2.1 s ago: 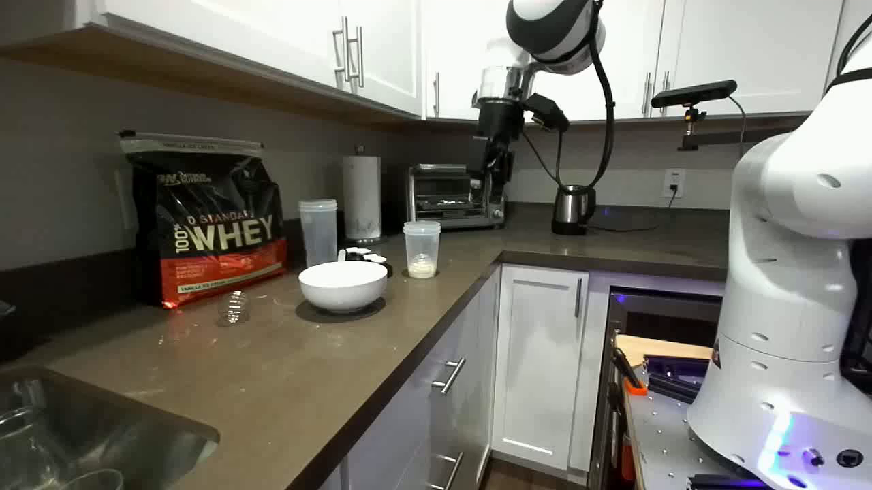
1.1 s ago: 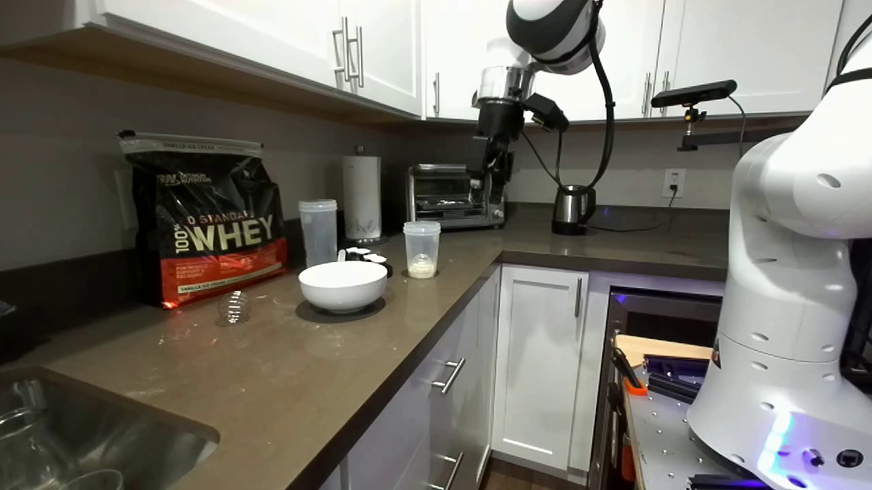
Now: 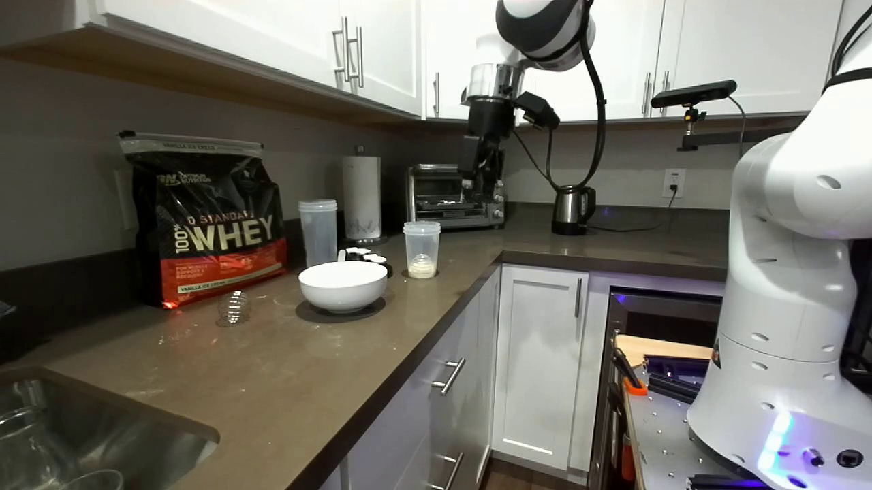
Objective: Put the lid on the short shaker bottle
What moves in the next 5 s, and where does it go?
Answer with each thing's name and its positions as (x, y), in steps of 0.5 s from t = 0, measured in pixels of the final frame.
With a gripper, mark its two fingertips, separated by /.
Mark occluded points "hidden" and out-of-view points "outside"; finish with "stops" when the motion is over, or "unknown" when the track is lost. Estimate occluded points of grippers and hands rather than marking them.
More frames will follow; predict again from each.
gripper: (486, 203)/(468, 204) (452, 204)/(432, 207) (425, 211)/(398, 215) (406, 214)/(376, 219) (404, 215)/(374, 219) (394, 220)/(362, 224) (392, 232)/(359, 241) (391, 241)/(359, 252) (400, 239)/(369, 252) (399, 241)/(367, 254) (388, 247)/(357, 261)

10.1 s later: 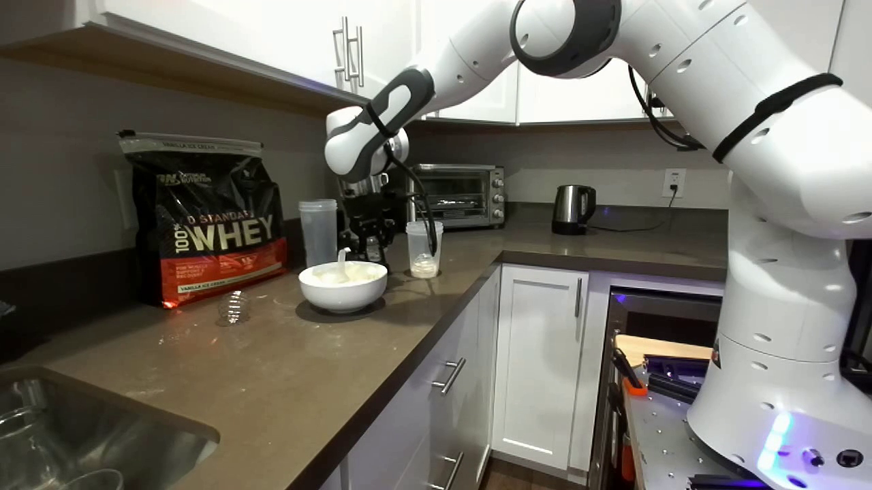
black shaker lid: (372, 267) (372, 263) (371, 259) (371, 255) (369, 240) (368, 226) (372, 206) (383, 193) (402, 195) (410, 205) (418, 212)
gripper: (383, 262)/(370, 266) (380, 262)/(366, 266) (381, 256)/(367, 259) (384, 249)/(370, 252) (386, 242)/(371, 245) (384, 221)/(369, 222) (388, 203)/(374, 204) (400, 190)/(386, 191) (414, 190)/(400, 191) (425, 200)/(411, 202) (432, 206)/(419, 209)

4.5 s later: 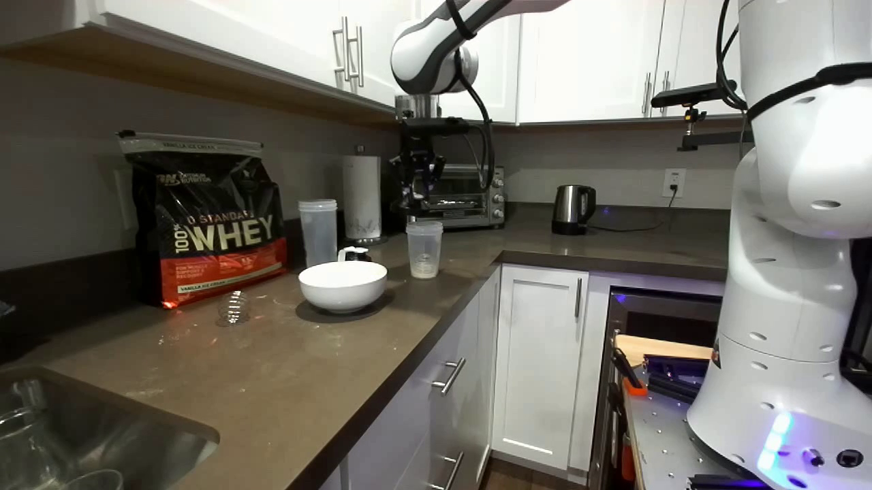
black shaker lid: (410, 206) (418, 212) (421, 215) (424, 216) stops
gripper: (425, 201)/(412, 203) (433, 206)/(420, 209) (435, 207)/(422, 210) stops

